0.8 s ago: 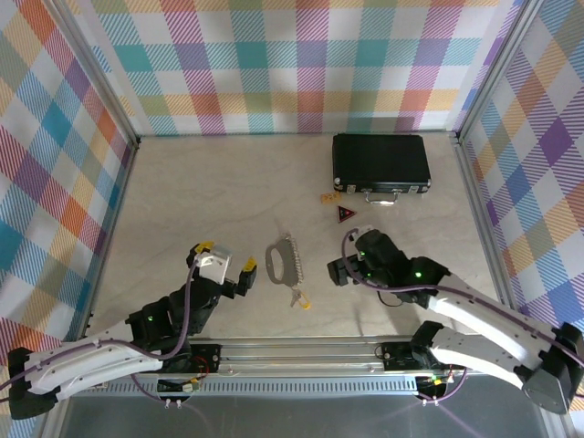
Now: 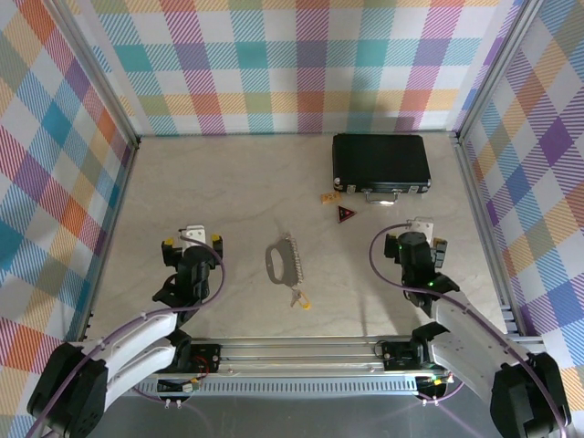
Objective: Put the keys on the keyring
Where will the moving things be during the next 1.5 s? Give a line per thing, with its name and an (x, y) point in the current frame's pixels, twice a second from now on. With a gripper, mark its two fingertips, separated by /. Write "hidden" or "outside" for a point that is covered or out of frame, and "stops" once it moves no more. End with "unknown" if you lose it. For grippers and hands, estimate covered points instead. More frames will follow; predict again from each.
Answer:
robot's left gripper: (174, 239)/(209, 236) (166, 237)/(199, 229) (170, 224)/(202, 216) (176, 221)/(208, 216)
robot's right gripper: (397, 236)/(432, 240) (384, 228)/(417, 227) (396, 210)/(428, 213) (393, 203)/(424, 206)

